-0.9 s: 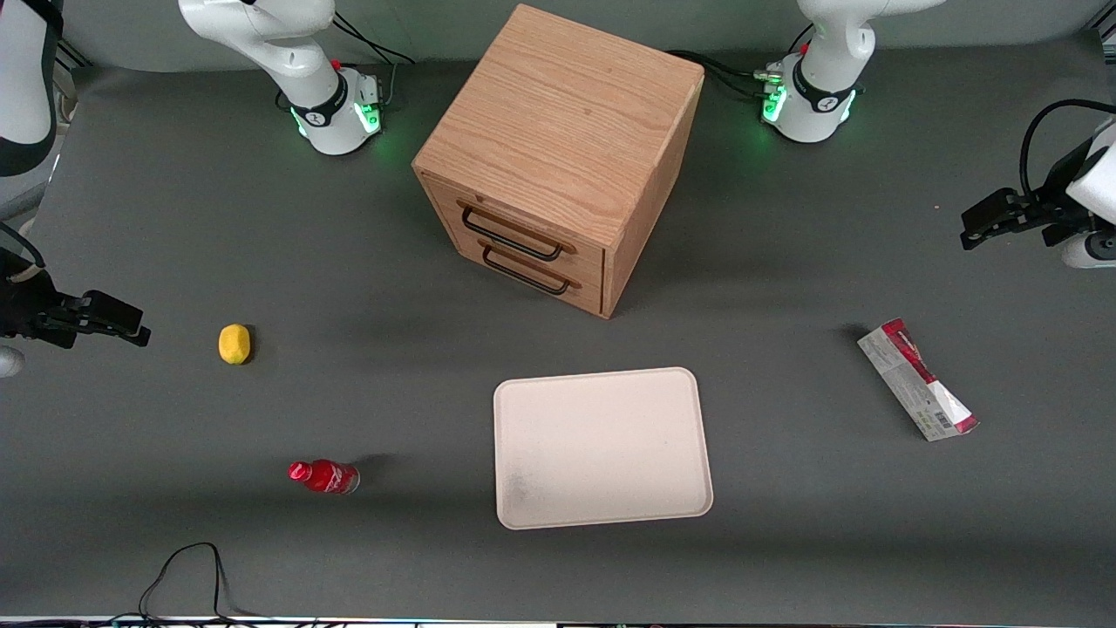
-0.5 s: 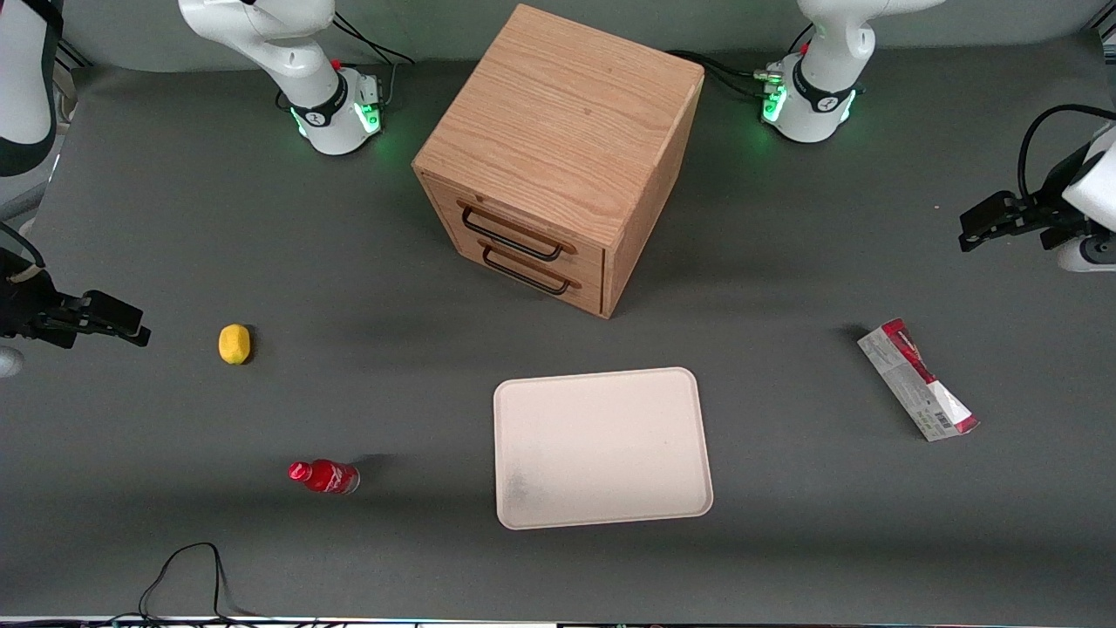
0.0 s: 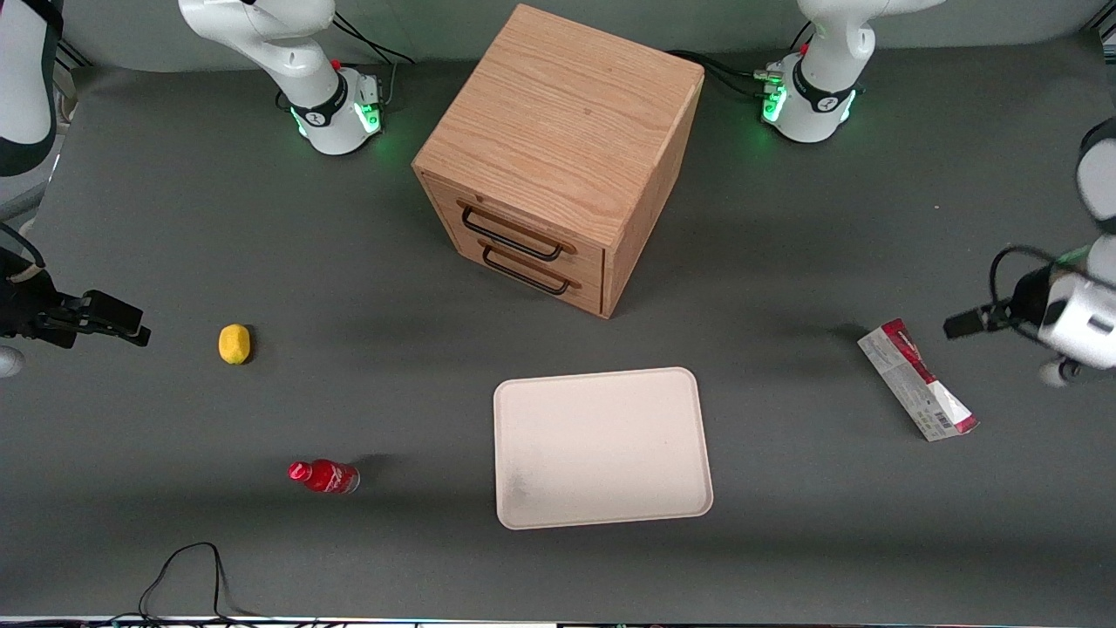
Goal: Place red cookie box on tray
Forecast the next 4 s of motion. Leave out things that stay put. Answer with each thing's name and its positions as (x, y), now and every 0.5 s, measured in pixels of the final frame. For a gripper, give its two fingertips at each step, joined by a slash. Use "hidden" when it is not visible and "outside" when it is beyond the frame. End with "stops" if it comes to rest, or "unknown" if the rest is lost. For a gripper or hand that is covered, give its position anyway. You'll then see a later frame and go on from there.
red and white cookie box: (915, 380) (915, 380) (915, 380) (927, 387) (881, 389) (763, 395) (694, 411) (678, 420) (678, 420)
gripper: (947, 333)/(1007, 318) (913, 398)/(957, 374) (899, 394)/(931, 374) (913, 388)/(916, 386) (907, 397)/(911, 396) (742, 386)/(746, 386) (676, 413)/(679, 413) (664, 427)/(683, 427) (709, 434)/(765, 429)

